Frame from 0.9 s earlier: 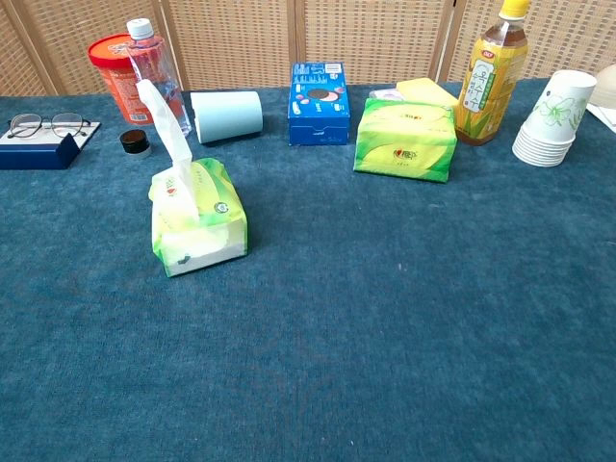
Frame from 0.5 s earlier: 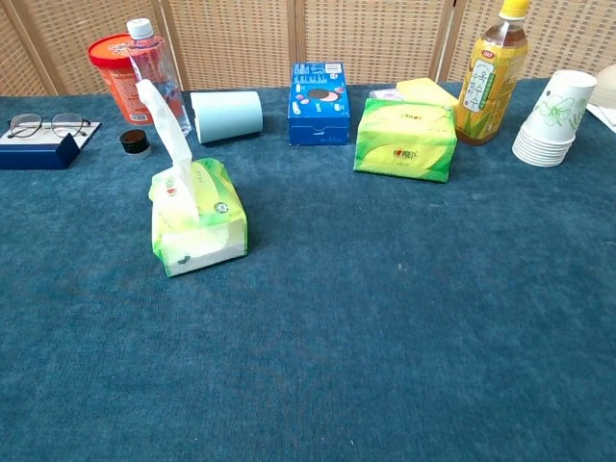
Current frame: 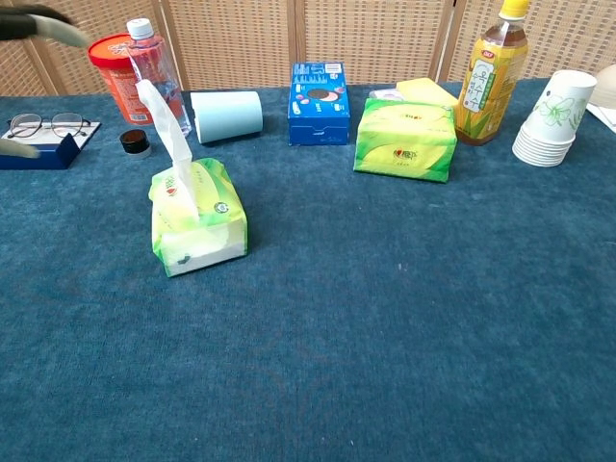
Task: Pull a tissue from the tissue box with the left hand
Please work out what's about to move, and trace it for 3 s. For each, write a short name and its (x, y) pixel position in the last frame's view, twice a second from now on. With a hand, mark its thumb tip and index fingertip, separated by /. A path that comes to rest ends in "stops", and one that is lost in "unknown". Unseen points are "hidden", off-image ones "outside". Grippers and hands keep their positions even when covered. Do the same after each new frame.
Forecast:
white tissue: (173, 144) (182, 143) (194, 134) (143, 25) (81, 138) (67, 294) (58, 367)
open green tissue pack: (198, 218) (198, 218) (216, 209) stops
left robot hand: (38, 153)/(87, 41) (190, 159)/(231, 108) (179, 110)/(167, 93) outside (46, 110)/(29, 102) (24, 266)/(10, 262) (24, 290)/(21, 271)

